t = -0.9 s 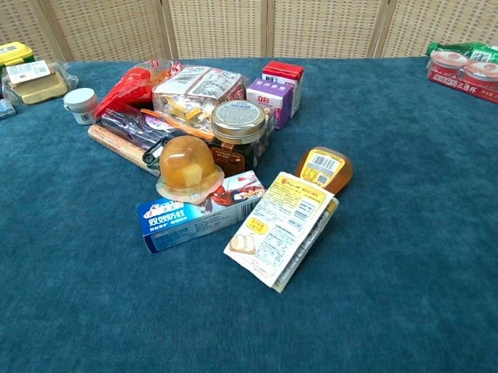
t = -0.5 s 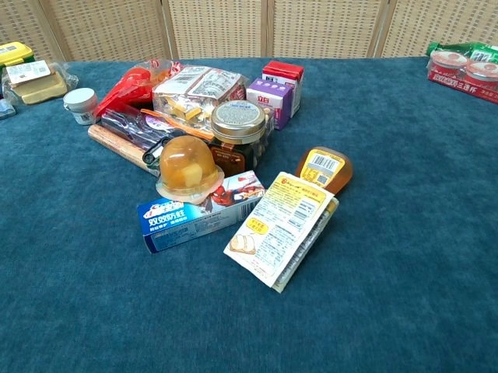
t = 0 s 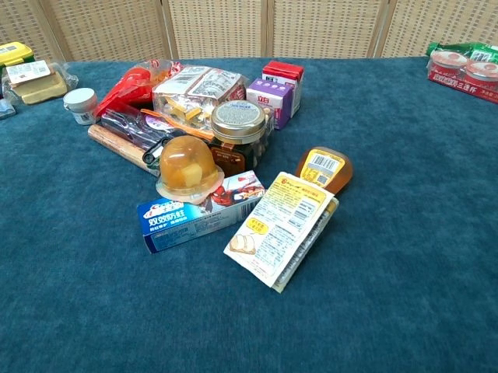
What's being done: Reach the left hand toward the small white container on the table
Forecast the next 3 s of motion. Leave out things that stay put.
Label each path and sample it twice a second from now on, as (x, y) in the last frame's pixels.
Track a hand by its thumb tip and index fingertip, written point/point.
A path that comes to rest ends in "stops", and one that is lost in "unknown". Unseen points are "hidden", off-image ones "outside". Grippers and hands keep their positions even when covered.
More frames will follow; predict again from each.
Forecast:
small white container: (81, 106) (81, 106) (81, 106) (81, 105) (82, 104) (70, 107) (62, 69)
left robot hand: outside (0, 85)/(29, 25) (45, 113)/(74, 52) (63, 126)/(90, 71) (81, 132)/(98, 94) (82, 126)/(87, 98) (73, 89)/(79, 60)

